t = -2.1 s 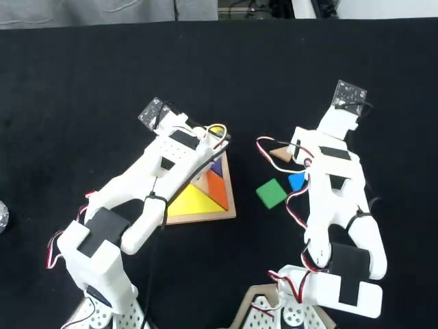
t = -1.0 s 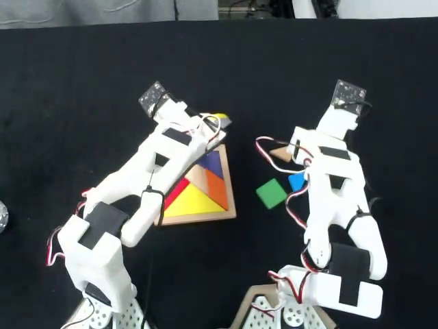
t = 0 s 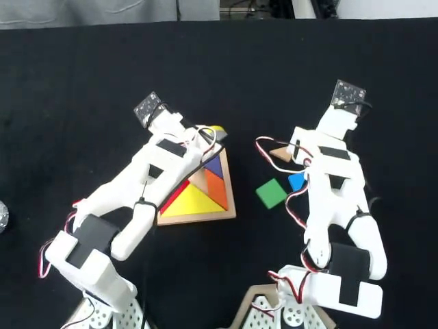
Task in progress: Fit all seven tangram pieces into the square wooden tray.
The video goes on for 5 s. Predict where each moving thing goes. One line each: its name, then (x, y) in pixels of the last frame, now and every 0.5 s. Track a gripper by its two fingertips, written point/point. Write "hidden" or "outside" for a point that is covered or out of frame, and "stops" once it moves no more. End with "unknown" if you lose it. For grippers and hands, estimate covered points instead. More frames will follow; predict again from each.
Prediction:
left gripper: (191, 163)/(218, 145) (191, 165)/(218, 149) (196, 166)/(223, 152) (198, 168)/(225, 156) (199, 169)/(226, 159) (204, 170)/(233, 164) (207, 171)/(236, 166) (206, 171)/(235, 166) (204, 171)/(233, 167) (205, 171)/(234, 167) (152, 161)/(185, 154)

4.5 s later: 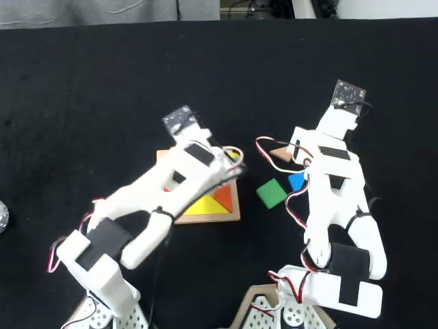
small tan triangle: (282, 154) (282, 154) (282, 154) (282, 154) (282, 154) (282, 153) (282, 152) (281, 151) (248, 138) (219, 154) (206, 172)
left gripper: (205, 171)/(234, 167) (148, 160)/(181, 153) (95, 174)/(126, 162) (98, 188)/(119, 173) (102, 188)/(121, 174) (103, 187)/(123, 173) stops
right gripper: (313, 164)/(324, 167) (310, 164)/(321, 167) (307, 164)/(318, 167) (292, 156)/(309, 144) (287, 160)/(292, 141) (286, 160)/(289, 142) (286, 160)/(288, 143) (283, 158)/(285, 143) (245, 141)/(256, 135) (213, 153)/(227, 151) (199, 169)/(213, 170)

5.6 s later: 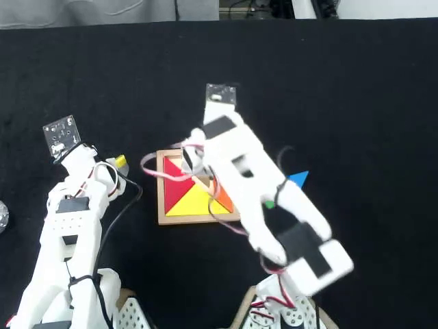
right gripper: (197, 176)/(211, 178) (201, 180)/(215, 182) (201, 180)/(216, 182) (201, 181)/(216, 182) (199, 182)/(216, 181) (194, 171)/(211, 168) (202, 171)/(216, 168) (204, 173)/(218, 170) (204, 174)/(219, 170) (204, 174)/(218, 169) (254, 188)/(276, 178)

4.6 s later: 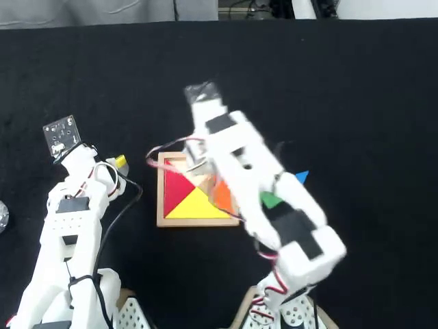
green square: (271, 193) (271, 193) (271, 195) (271, 194) (272, 193) hidden (199, 168) (199, 172) stops
right gripper: (204, 173)/(218, 169) (267, 191)/(291, 180) (263, 202)/(284, 185) (263, 201)/(280, 186) (260, 195)/(276, 181) (231, 172)/(248, 158) (192, 175)/(207, 161) (191, 179)/(206, 165) (190, 178)/(205, 165) (189, 178)/(206, 164) (186, 175)/(204, 161)

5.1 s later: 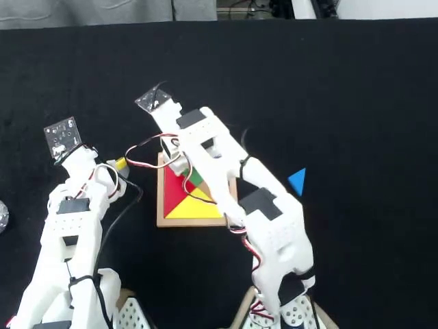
small blue triangle: (298, 181) (298, 181) hidden (298, 181) (289, 183) (267, 188) (263, 189) (263, 189) (264, 188) hidden hidden
right gripper: (185, 174)/(203, 160) (204, 145)/(221, 131) (291, 183)/(311, 172) (317, 196)/(336, 189) (299, 191)/(316, 181) (269, 182)/(284, 170) (261, 184)/(274, 173) (258, 189)/(271, 179) (254, 191)/(266, 181) (247, 179)/(256, 168) (239, 168)/(247, 155)

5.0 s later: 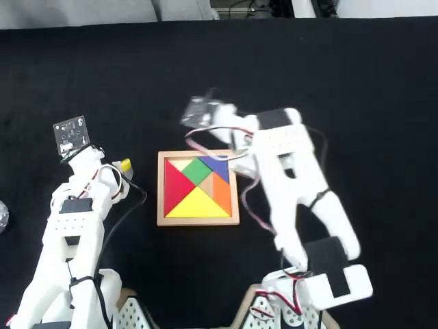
left gripper: (109, 187)/(130, 174) (104, 187)/(124, 173) (101, 188)/(121, 172) (102, 188)/(121, 172) (102, 188)/(122, 172) (104, 188)/(124, 173) (113, 188)/(135, 176) (74, 134)/(106, 125) (20, 156)/(74, 147) (11, 208)/(69, 197) (48, 171)/(90, 163)
right gripper: (239, 168)/(247, 155) (194, 166)/(196, 152) (181, 169)/(181, 156) (180, 170)/(179, 155) (179, 171)/(177, 155) (208, 143)/(214, 126) (251, 132)/(265, 119) (301, 154)/(311, 148) (344, 201)/(354, 199) (363, 269)/(373, 268) (338, 196)/(347, 196)

